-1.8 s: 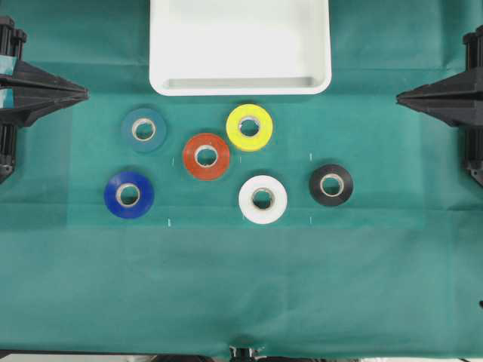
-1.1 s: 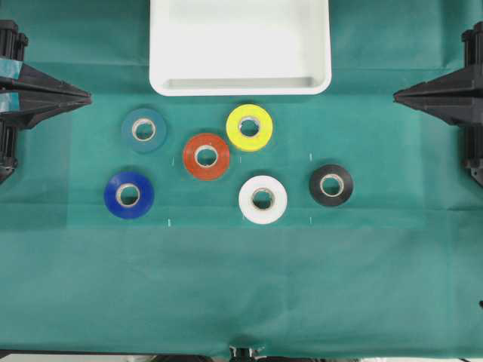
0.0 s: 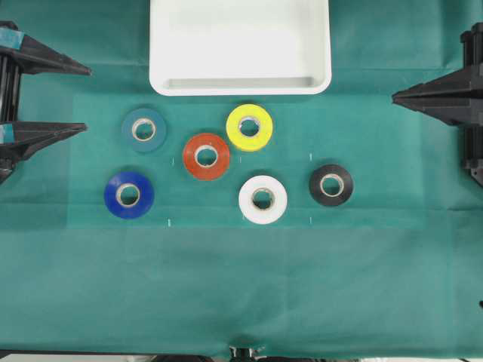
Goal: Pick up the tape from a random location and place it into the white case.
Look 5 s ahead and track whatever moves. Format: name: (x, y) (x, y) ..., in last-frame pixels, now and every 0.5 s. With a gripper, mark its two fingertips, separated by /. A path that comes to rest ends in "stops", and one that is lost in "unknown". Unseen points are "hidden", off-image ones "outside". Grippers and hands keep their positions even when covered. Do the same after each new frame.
robot's left gripper: (91, 65)/(84, 135) (91, 80)/(80, 150) (92, 101)/(76, 170) (101, 98)/(86, 167) (153, 100)/(141, 170) (196, 101)/(186, 173) (203, 100)/(193, 172) (201, 107)/(191, 176) (193, 120)/(187, 182) stops

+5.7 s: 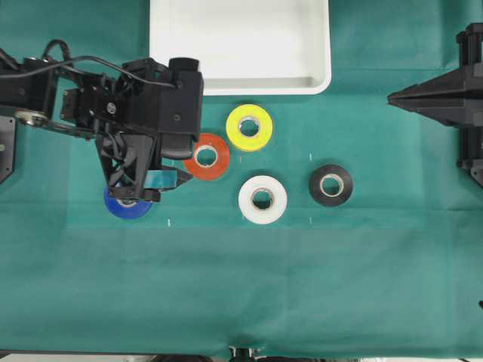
red tape roll: (206, 156) (206, 156) (206, 156) (206, 156) (206, 156) (207, 154) (205, 150) (199, 144) (194, 135) (191, 128) (189, 125)
robot's left gripper: (196, 124)/(190, 184) (201, 135)/(196, 190) (209, 143)/(205, 194) (209, 149)/(205, 198) (208, 153)/(204, 200) (206, 162)/(205, 183) (206, 165)/(205, 176) (197, 157)/(196, 170) (197, 143)/(196, 158) (190, 135)/(188, 151) (189, 136)/(188, 152)

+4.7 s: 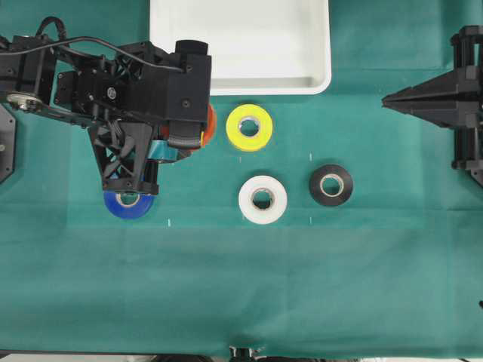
red tape roll: (189, 125) (189, 125) (188, 109) (179, 34) (178, 14) (197, 2) (228, 0) (234, 1) (232, 4) (231, 7) (227, 22)
robot's left gripper: (189, 136)/(188, 152) (189, 136)/(188, 152) (190, 132)/(189, 148) (184, 46)/(186, 62) (177, 14)/(180, 29) (202, 8)/(205, 23) outside/(246, 10) outside/(247, 10) outside/(244, 13) (236, 14)/(238, 29) (232, 31)/(235, 44)

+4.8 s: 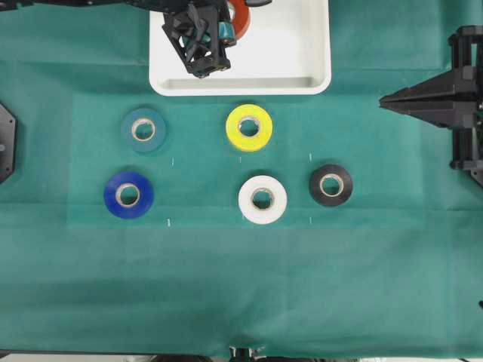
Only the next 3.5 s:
red tape roll: (227, 19) (228, 26) (227, 30) (226, 31) stops
robot's left gripper: (232, 28)/(235, 41) (234, 35)/(237, 47) (234, 40)/(237, 51) (234, 40)/(238, 51) (229, 25)/(241, 67) (222, 12)/(234, 56) (213, 1)/(226, 47) outside/(228, 45)

